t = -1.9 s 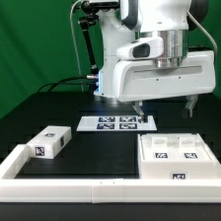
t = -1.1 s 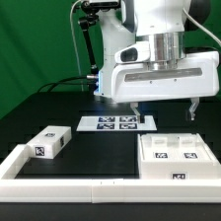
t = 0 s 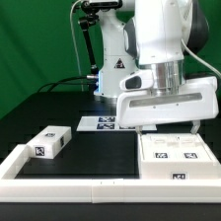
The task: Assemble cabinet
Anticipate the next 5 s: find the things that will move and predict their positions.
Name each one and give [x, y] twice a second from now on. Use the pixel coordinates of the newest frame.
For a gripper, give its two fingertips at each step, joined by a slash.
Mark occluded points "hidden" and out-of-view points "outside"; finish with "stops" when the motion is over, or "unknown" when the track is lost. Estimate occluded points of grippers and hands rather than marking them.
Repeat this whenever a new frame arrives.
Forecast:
white cabinet body with doors: [177, 159] [177, 159] [177, 159] [177, 158] [177, 154] [177, 148] [178, 141] [178, 139] [177, 139] [177, 140] [177, 142]
gripper: [149, 148]/[188, 144] [146, 156]/[184, 152] [154, 156]/[179, 152] [164, 154]/[168, 154] [164, 142]/[164, 142] [166, 113]/[166, 113] [174, 96]/[174, 96] [178, 92]/[178, 92] [172, 97]/[172, 97] [171, 104]/[171, 104] [169, 97]/[169, 97]

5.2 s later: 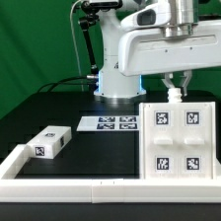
gripper: [176, 97]/[176, 97] [184, 99]/[184, 99] [154, 108]/[184, 104] [91, 113]/[130, 111] [73, 113]/[112, 110] [66, 113]/[105, 110] [34, 117]/[72, 115] [34, 117]/[71, 116] [36, 119]/[71, 119] [31, 124]/[66, 124] [31, 131]/[66, 131]

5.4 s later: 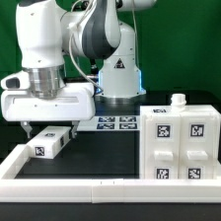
white rectangular cabinet top: [49, 142] [50, 142] [61, 130] [85, 108] [131, 75] [133, 74] [158, 75] [164, 79] [171, 83] [179, 88] [181, 93]
gripper: [33, 138]/[67, 138] [35, 142]/[67, 142] [40, 140]/[65, 140] [72, 108]/[98, 107] [118, 78]/[147, 76] [121, 77]/[150, 75] [140, 75]/[172, 73] [141, 80]/[173, 77] [154, 90]/[188, 87] [157, 91]/[191, 87] [160, 97]/[194, 93]

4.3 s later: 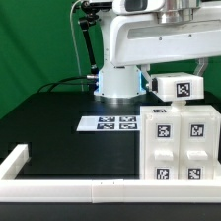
white rectangular cabinet top: [177, 87] [182, 90] [180, 97] [180, 97] [179, 97] [176, 98] stops
gripper: [156, 90]/[190, 87] [160, 94]/[195, 90] [158, 102]/[192, 98] [158, 102]/[192, 98] [158, 102]/[192, 98] [162, 100]/[196, 100] [168, 98]/[195, 102] [174, 97]/[193, 103] [182, 96]/[184, 103] [186, 90]/[184, 98] [189, 78]/[189, 84]

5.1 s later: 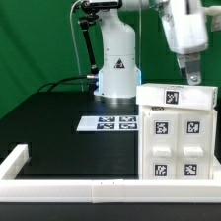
gripper: [187, 79]/[192, 84] [181, 77]/[219, 80] [172, 80]/outside [165, 83]/[214, 77] [168, 85]/[207, 76] [174, 91]/[196, 81] [167, 102]/[188, 91] [168, 101]/[183, 93] [161, 100]/[187, 94] [160, 99]/[193, 96] [160, 98]/[194, 97]

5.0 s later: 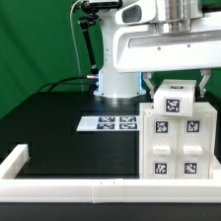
gripper: [160, 98]/[194, 97] [164, 96]/[192, 97] [169, 96]/[185, 99] [172, 95]/[181, 99] [184, 95]/[173, 100] [186, 94]/[173, 100] [191, 83]/[174, 87] [186, 81]/[183, 83] [178, 81]/[198, 77] [161, 82]/[208, 72] [159, 82]/[209, 72]

